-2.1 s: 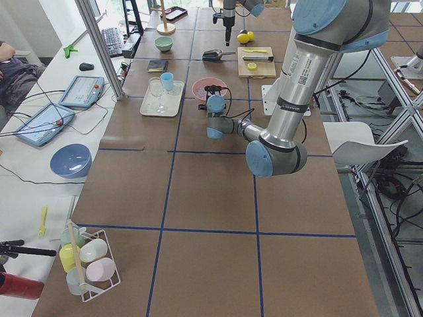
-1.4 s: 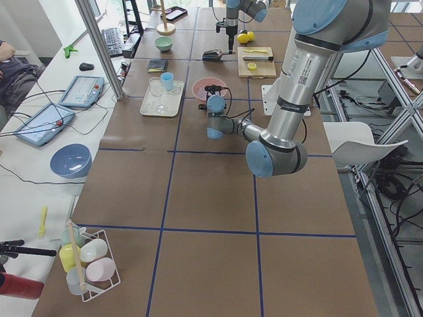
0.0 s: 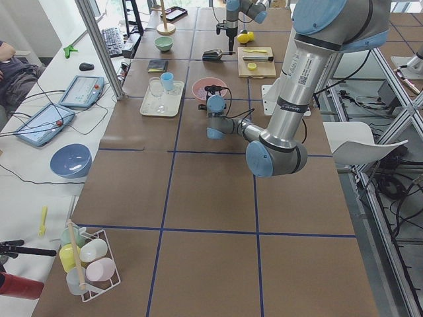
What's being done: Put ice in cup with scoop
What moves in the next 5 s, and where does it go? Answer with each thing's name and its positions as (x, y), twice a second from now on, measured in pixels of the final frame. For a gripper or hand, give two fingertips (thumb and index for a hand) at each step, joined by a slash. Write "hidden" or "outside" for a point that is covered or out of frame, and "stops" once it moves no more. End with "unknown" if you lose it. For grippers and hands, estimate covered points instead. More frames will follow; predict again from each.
metal scoop: (215, 55) (215, 55) (215, 55) (215, 54) (214, 54) (211, 54) (211, 55) (211, 55) (212, 57) (214, 64) (215, 71)
robot's right gripper: (231, 57)/(232, 50) (232, 60)/(232, 53) (232, 59)/(233, 53) (233, 57)/(233, 56) (233, 56)/(233, 55) (231, 54)/(230, 53) (225, 51)/(223, 49) (224, 47)/(221, 46) (227, 42)/(224, 40) (229, 46)/(226, 44) (229, 51)/(226, 50)

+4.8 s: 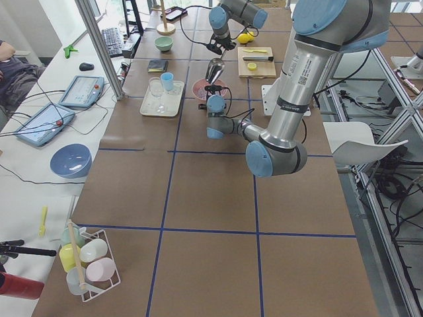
metal scoop: (215, 69) (215, 73) (214, 77) (214, 80) (212, 84) (212, 86) (212, 83) (208, 76) (203, 67) (194, 54) (186, 53)
clear ice cube: hidden hidden hidden hidden hidden (196, 104) (196, 126) stops
hand on the left: outside outside outside outside outside outside (4, 73)/(6, 77) (9, 77)/(12, 81) (13, 81)/(16, 84) stops
robot's right gripper: (229, 50)/(226, 48) (229, 53)/(226, 52) (230, 56)/(227, 55) (228, 62)/(225, 61) (226, 69)/(223, 67) (224, 74)/(222, 72) (225, 73)/(222, 71) (225, 71)/(223, 69) (222, 63)/(219, 61) (216, 51)/(213, 49) (209, 46)/(207, 44)

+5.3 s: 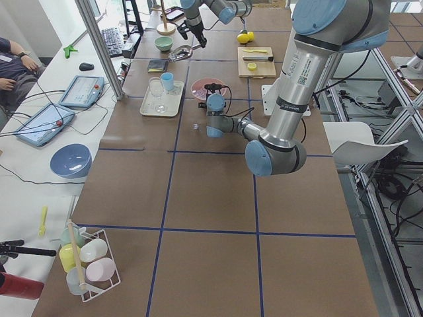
metal scoop: (182, 53) (180, 56) (177, 59) (177, 58) (178, 56) (178, 55) (178, 54) (177, 52) (175, 49) (173, 46) (184, 40)
hand on the left: (12, 80)/(16, 83) (11, 76)/(14, 80) (10, 73)/(12, 76) (10, 73)/(13, 76) (11, 75)/(15, 77) (15, 75)/(20, 78) (21, 73)/(27, 78) (25, 74)/(30, 79) (29, 75)/(33, 80) stops
hand on the right: (28, 67)/(34, 71) (24, 66)/(29, 69) (19, 64)/(24, 67) (20, 64)/(25, 68) (21, 66)/(26, 69) stops
robot's right gripper: (205, 48)/(204, 46) (197, 52)/(195, 50) (196, 47)/(193, 45) (197, 42)/(195, 40) (197, 40)/(195, 38) (197, 38)/(194, 37) (196, 38)/(194, 36) (196, 34)/(193, 32) (195, 33)/(192, 32) (194, 36)/(192, 34) (202, 37)/(201, 35)

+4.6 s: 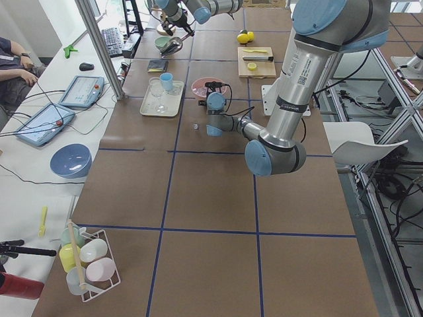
metal scoop: (173, 46) (186, 39) (197, 37) (206, 42) (214, 47) (218, 50) (218, 52) stops
hand on the left: (34, 76)/(37, 81) (33, 75)/(36, 80) (31, 76)/(35, 81) (29, 81)/(33, 86) (26, 87)/(30, 91) (25, 89)/(29, 93) (25, 89)/(29, 93) (25, 89)/(29, 93) (26, 85)/(30, 89) (27, 81)/(32, 86) outside
robot's right gripper: (194, 36)/(192, 34) (204, 38)/(203, 35) (219, 36)/(218, 34) (228, 42)/(228, 40) (235, 50)/(235, 48) (238, 54)/(238, 52) (238, 56)/(238, 55) (238, 58)/(238, 54) (231, 56)/(232, 48) (214, 42)/(214, 35) (208, 23)/(206, 16)

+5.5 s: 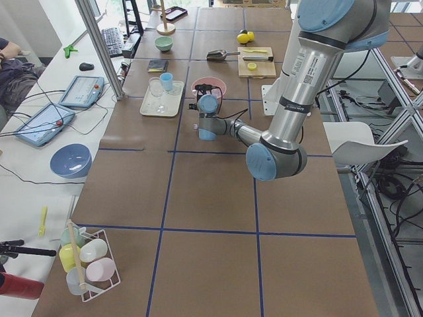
robot's left gripper: (194, 106)/(210, 106) (176, 116)/(193, 115) (151, 136)/(169, 135) (130, 166)/(150, 158) (133, 205)/(149, 187) (155, 237)/(164, 213) (163, 238)/(169, 213) (162, 235)/(167, 209) (166, 232)/(172, 208) stops

